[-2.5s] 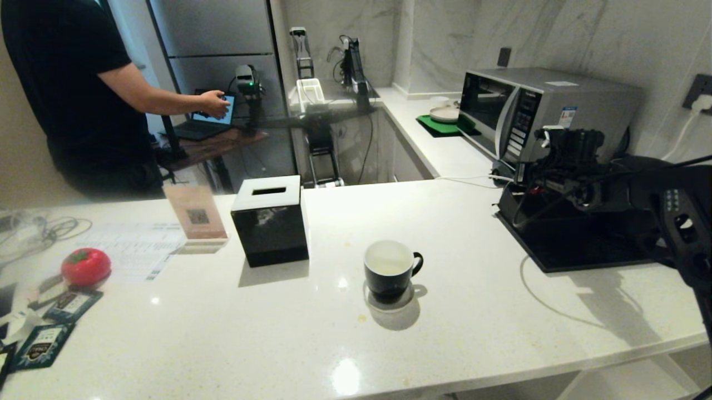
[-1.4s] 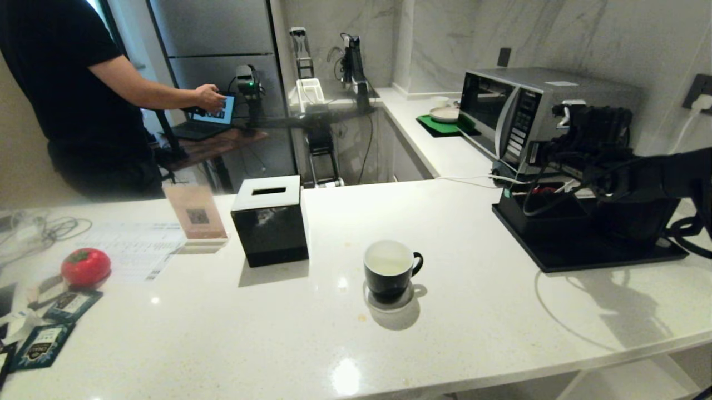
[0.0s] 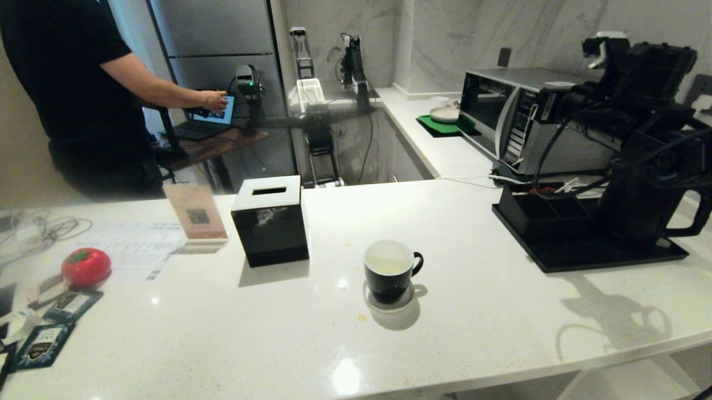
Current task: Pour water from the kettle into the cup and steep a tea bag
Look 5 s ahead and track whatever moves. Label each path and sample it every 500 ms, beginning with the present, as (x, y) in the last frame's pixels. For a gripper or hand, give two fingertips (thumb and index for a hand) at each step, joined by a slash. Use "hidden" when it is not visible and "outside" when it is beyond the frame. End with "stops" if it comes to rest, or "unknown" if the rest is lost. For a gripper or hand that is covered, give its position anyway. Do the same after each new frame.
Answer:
pyramid tea bag: hidden (508, 107) (468, 103) (466, 112) (454, 122) (445, 128) (436, 133) (428, 138) (431, 141) stops
hand on the right: (225, 93)/(229, 101) (227, 93)/(231, 103) (229, 94)/(234, 106) (232, 96)/(235, 106) (234, 100)/(238, 109) stops
robot's right gripper: (534, 85)/(535, 85) (504, 76)/(505, 76) (461, 70)/(462, 70) (453, 78)/(455, 78) (435, 82)/(437, 82) (418, 86)/(420, 86) (407, 96)/(408, 96) (404, 95)/(406, 94) (406, 97)/(407, 97) stops

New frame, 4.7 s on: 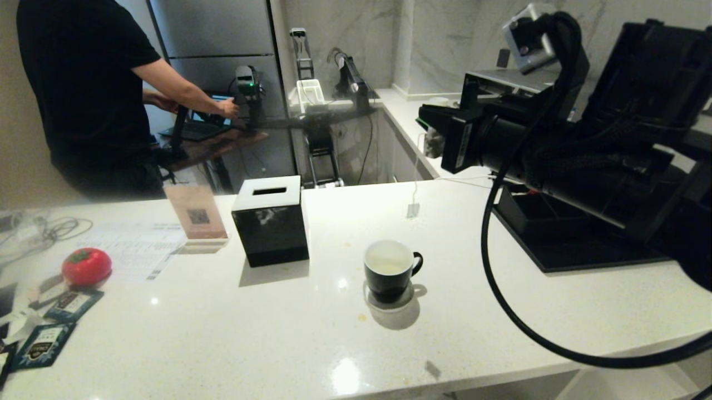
pyramid tea bag: (434, 144) (435, 143) (436, 141) (436, 137) (434, 128) (427, 121) (419, 124) (408, 131) (403, 134) stops
hand on the right: (234, 100)/(238, 110) (235, 102)/(239, 112) (236, 104)/(241, 114) (237, 105)/(241, 115) (237, 104)/(241, 114) (235, 100)/(239, 108) (229, 95)/(234, 102) (212, 85)/(218, 93) (177, 75)/(188, 83) (160, 74)/(175, 81) (175, 79)/(186, 87)
hand on the left: (178, 103)/(177, 111) (180, 104)/(179, 112) (181, 105)/(180, 113) (182, 105)/(181, 113) (182, 105)/(180, 112) (179, 103)/(178, 111) outside outside (147, 90)/(151, 96) stops
robot's left gripper: outside outside outside (58, 233)/(59, 234) (165, 197)/(166, 198) (243, 190)/(244, 190) (294, 195)/(295, 195) (332, 212)/(334, 213) (344, 192)/(376, 205) (362, 188)/(408, 208) (372, 193)/(424, 217)
robot's right gripper: (409, 100)/(410, 100) (410, 100)/(411, 100) (411, 99)/(412, 99) (412, 86)/(413, 86) (411, 83)/(412, 82) (403, 73)/(405, 73) (398, 76)/(399, 76) (382, 84)/(384, 83) (376, 87)/(377, 87) stops

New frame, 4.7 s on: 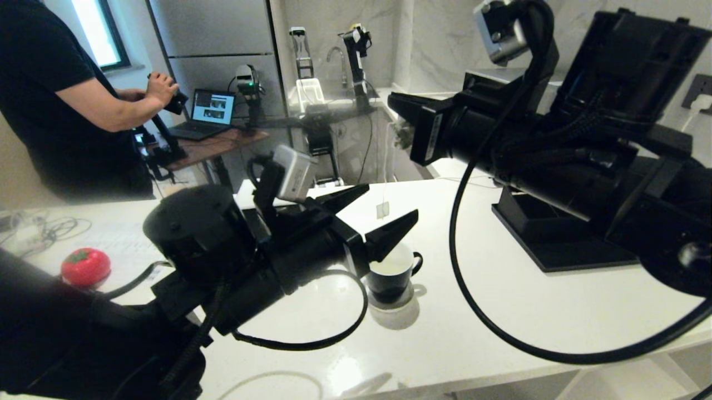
pyramid tea bag: (404, 136) (404, 136) (404, 137) (404, 135) (404, 136) (404, 137) (404, 139) (405, 141) (406, 154) (408, 177) (407, 199)
hand on the right: (159, 74)/(174, 81) (189, 84)/(196, 92) (218, 93)/(219, 103) (221, 99)/(223, 106) (218, 100)/(220, 108) (219, 103)/(221, 109) (219, 102)/(221, 108) (222, 103)/(222, 110) (224, 104)/(223, 111) (221, 99)/(222, 107) (216, 84)/(219, 93)
hand on the left: (144, 90)/(148, 96) (148, 90)/(152, 96) (152, 90)/(156, 97) (160, 91)/(164, 98) (166, 92)/(171, 100) (170, 92)/(175, 100) (172, 91)/(177, 100) (174, 92)/(178, 100) (175, 92)/(179, 100) (166, 91)/(171, 99) outside
robot's left gripper: (370, 188)/(421, 211) (370, 195)/(424, 219) (371, 194)/(426, 219) (371, 197)/(427, 221) (371, 197)/(426, 221) (382, 204)/(407, 214) (392, 208)/(393, 209) (388, 206)/(389, 206) (375, 192)/(376, 192) (375, 180)/(376, 180) (372, 172)/(374, 172)
robot's right gripper: (377, 87)/(378, 87) (377, 87)/(379, 87) (377, 89)/(378, 89) (377, 87)/(378, 87) (377, 88)/(378, 88) (376, 90)/(378, 90) (376, 91)/(378, 91) (377, 90)/(378, 90) (378, 110)/(380, 110) (381, 134)/(382, 134) (382, 157)/(383, 157)

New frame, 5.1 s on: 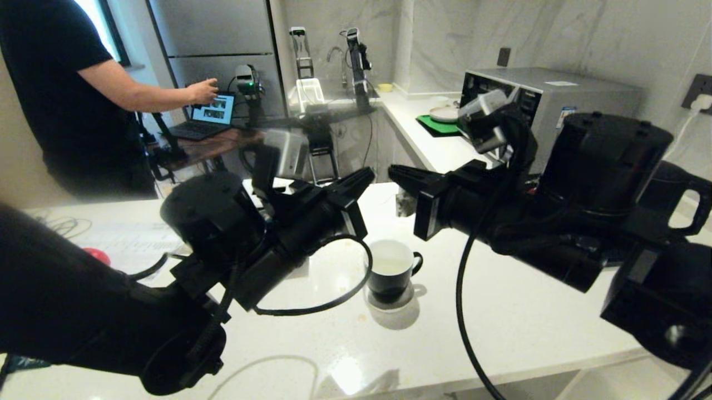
pyramid tea bag: (406, 203) (397, 213) (395, 223) (381, 215) (358, 195) (349, 203) (368, 219) (364, 210) (358, 209) (369, 216) (354, 209)
hand on the right: (215, 80)/(218, 89) (216, 85)/(221, 96) (223, 91)/(227, 102) (223, 96)/(227, 107) (219, 101)/(223, 110) outside outside outside outside outside outside
hand on the left: outside (149, 99)/(151, 109) (163, 97)/(165, 110) (172, 98)/(174, 111) (177, 99)/(177, 112) (180, 101)/(180, 113) stops
robot's left gripper: (372, 170)/(374, 170) (373, 154)/(374, 154) (361, 141)/(362, 141) (359, 137)/(360, 137) (356, 127)/(357, 127) (354, 127)/(356, 127) (353, 132)/(355, 132) (352, 136)/(353, 136) (350, 141)/(351, 141) stops
robot's right gripper: (378, 161)/(379, 161) (366, 171)/(368, 171) (369, 189)/(370, 188) (366, 185)/(367, 185) (357, 183)/(367, 178) (343, 186)/(382, 167) (369, 181)/(419, 159) (420, 206)/(473, 183) (487, 231)/(526, 217) (541, 238)/(542, 238) (584, 285)/(586, 285)

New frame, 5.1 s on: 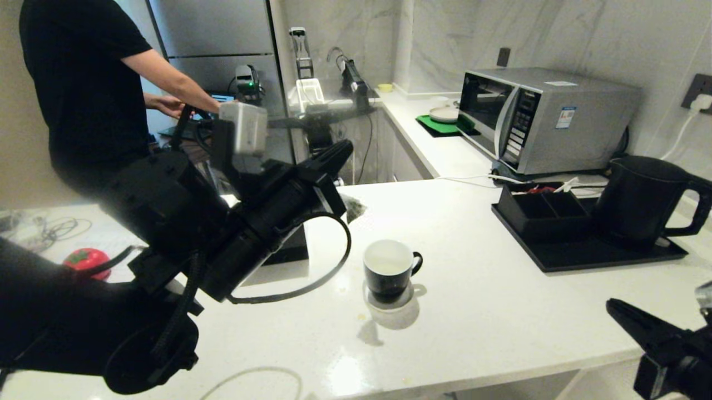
pyramid tea bag: (352, 208) (339, 225) (352, 237) (371, 230) (370, 221) (347, 233) (356, 240) (350, 236) (372, 234) (383, 226) (382, 222)
hand on the right: outside (234, 101)/(238, 109) (238, 102)/(243, 110) (243, 105)/(246, 112) (245, 107)/(247, 115) (248, 110)/(250, 117) (252, 109)/(253, 117) (253, 109)/(254, 117) (254, 110)/(255, 117) (252, 111)/(254, 117) (247, 109)/(248, 116)
robot's left gripper: (350, 143)/(352, 143) (349, 145)/(350, 145) (350, 153)/(351, 153) (352, 154)/(354, 154) (355, 159)/(356, 160) (355, 162)/(357, 162) (355, 161)/(357, 161) (354, 159)/(356, 159) (360, 160)/(361, 160) (365, 161)/(366, 161) (373, 161)/(375, 161)
robot's right gripper: (594, 293)/(595, 292) (645, 322)/(647, 322) (688, 338)/(690, 338) outside outside outside outside outside outside outside outside

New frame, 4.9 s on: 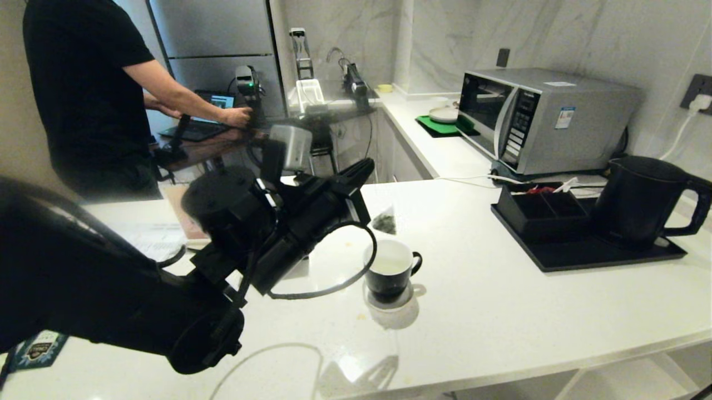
pyramid tea bag: (385, 221) (364, 232) (383, 247) (408, 244) hidden hidden hidden hidden hidden (399, 253) (399, 253)
hand on the right: (249, 109)/(250, 117) (233, 107)/(232, 114) (221, 97)/(228, 109) (225, 103)/(227, 116) (230, 111)/(229, 121) (230, 103)/(228, 112) (230, 100)/(227, 109) (229, 100)/(227, 108) (224, 95)/(227, 107) (221, 95)/(225, 108) (221, 100)/(222, 113)
hand on the left: (181, 111)/(181, 118) outside outside outside outside outside outside outside outside (152, 90)/(155, 97) (150, 89)/(154, 97)
robot's left gripper: (372, 161)/(374, 161) (378, 168)/(380, 168) (382, 179)/(383, 179) (391, 196)/(392, 196) (402, 212)/(403, 212) (408, 225)/(409, 226) (409, 232)/(410, 232) (408, 224)/(409, 224) (404, 198)/(406, 198) (397, 180)/(399, 180) (398, 189)/(399, 190)

